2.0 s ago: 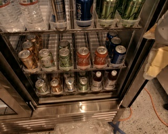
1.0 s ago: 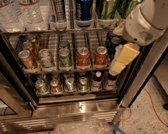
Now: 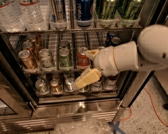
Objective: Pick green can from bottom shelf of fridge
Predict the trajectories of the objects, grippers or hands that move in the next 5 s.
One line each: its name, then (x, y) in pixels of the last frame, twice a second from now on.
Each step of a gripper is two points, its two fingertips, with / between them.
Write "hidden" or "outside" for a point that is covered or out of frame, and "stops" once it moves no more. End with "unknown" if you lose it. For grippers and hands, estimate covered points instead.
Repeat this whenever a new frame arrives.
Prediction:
robot gripper: (73, 87)/(85, 52) (68, 88)/(82, 51) (68, 90)/(81, 53) (66, 102)/(81, 67) (64, 114)/(81, 82) (65, 115)/(82, 84) (66, 117)/(87, 88) (68, 114)/(91, 91) (71, 111)/(94, 94) (72, 109)/(97, 95) (72, 108)/(96, 95)

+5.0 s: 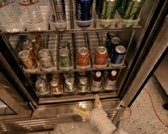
robot gripper: (72, 108)/(96, 95) (74, 103)/(98, 94) (75, 102)/(100, 94) (74, 103)/(99, 94) (73, 104)/(98, 94) (73, 103)/(97, 93) (72, 103)/(97, 93) (76, 100)/(93, 92) (79, 97)/(89, 93) (77, 97)/(91, 92) (75, 98)/(93, 91)

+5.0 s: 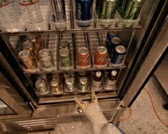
robot gripper: (75, 98)/(93, 91) (74, 95)/(92, 88) (73, 92)/(91, 85) (73, 89)/(90, 84) (73, 87)/(90, 82) (74, 83)/(90, 80) (74, 82)/(90, 79) (75, 82)/(89, 79) (76, 82)/(88, 79) stops

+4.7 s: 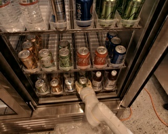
green can: (83, 84) (84, 84) (84, 84) (85, 84) (86, 85) (88, 87) (91, 90) (91, 93) (91, 96) (91, 98) (92, 101)
green and silver can: (82, 76) (82, 76) (82, 76) (82, 78) (82, 81) (82, 83) stops
robot gripper: (76, 82)/(88, 79) (77, 82)/(89, 79) (78, 82)/(90, 79) (79, 83)/(90, 79) (80, 85)/(92, 80) (82, 88)/(94, 82) (85, 93)/(96, 85) (85, 97)/(95, 88) (84, 99)/(95, 89) (84, 102)/(95, 90) (84, 105)/(95, 93)

